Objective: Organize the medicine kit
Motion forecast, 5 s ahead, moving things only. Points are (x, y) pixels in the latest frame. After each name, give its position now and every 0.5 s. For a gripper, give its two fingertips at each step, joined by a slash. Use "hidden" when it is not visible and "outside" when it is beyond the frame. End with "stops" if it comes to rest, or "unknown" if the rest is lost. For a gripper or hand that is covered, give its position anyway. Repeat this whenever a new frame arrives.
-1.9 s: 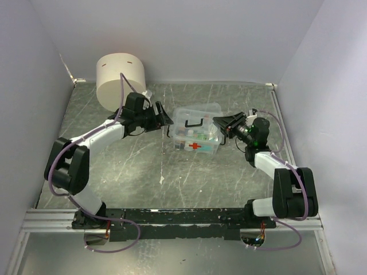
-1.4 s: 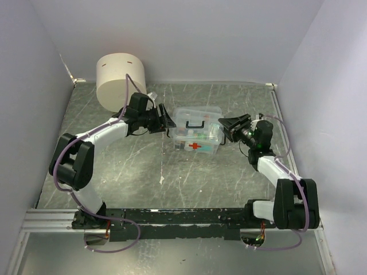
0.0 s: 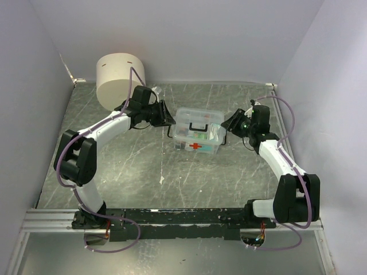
clear lid with black handle: (198, 125) (199, 125) (198, 125) (194, 126) (185, 129) (176, 131) stops
clear medicine box with red cross: (197, 135) (197, 135) (197, 134) (193, 135) (185, 137) (176, 140) stops
robot's left gripper: (172, 125)/(176, 124) (171, 124)/(176, 123) (170, 126)/(173, 125) (169, 126)/(171, 126) (148, 133)/(153, 132) (135, 129)/(146, 127) (152, 126)/(170, 129) (160, 131)/(177, 135) (160, 131)/(178, 136) (162, 130)/(180, 135) (165, 130)/(182, 136)
robot's right gripper: (222, 124)/(227, 127) (222, 126)/(226, 128) (221, 125)/(226, 128) (217, 123)/(221, 125) (201, 129)/(205, 131) (201, 124)/(209, 128) (211, 137)/(215, 141) (204, 139)/(206, 141) (203, 141)/(205, 143) stops

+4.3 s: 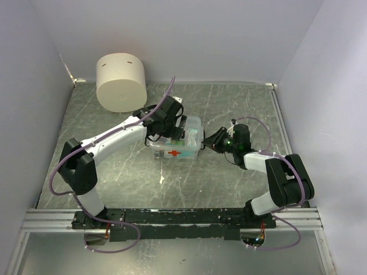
robot's left gripper: (161, 131)/(179, 136) (165, 130)/(182, 136) (165, 130)/(182, 136) (165, 130)/(182, 136) (165, 130)/(182, 136) (165, 130)/(182, 136) (165, 130)/(182, 136) (163, 128)/(181, 134) (129, 120)/(148, 115) (125, 138)/(138, 128) (133, 140)/(143, 129)
robot's right gripper: (202, 141)/(204, 143) (202, 142)/(204, 143) (206, 138)/(207, 139) (203, 135)/(205, 137) (201, 135)/(204, 137) (200, 133)/(203, 135) (200, 133)/(202, 133) (200, 127)/(206, 129) (200, 120)/(206, 122) (170, 116)/(183, 114) (162, 125)/(176, 121)

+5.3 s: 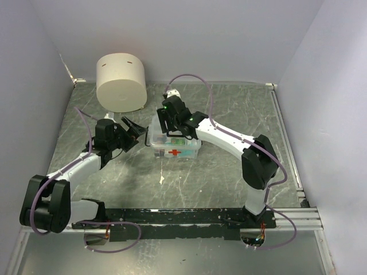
robot's left gripper: (138, 141)/(147, 130) (144, 142)/(149, 129) (149, 141)/(149, 127) (144, 139)/(149, 127) (148, 143)/(153, 131) (149, 140)/(154, 130) (149, 141)/(155, 133) (149, 141)/(153, 137) (144, 142)/(153, 136) (125, 124)/(141, 120) (99, 127)/(119, 126)
robot's right gripper: (164, 127)/(177, 123) (164, 127)/(177, 123) (164, 126)/(177, 123) (163, 127)/(176, 123) (163, 127)/(176, 124) (163, 127)/(175, 123) (162, 127)/(175, 123) (162, 127)/(175, 123) (163, 126)/(175, 123) (181, 125)/(199, 124) (221, 135)/(243, 137)

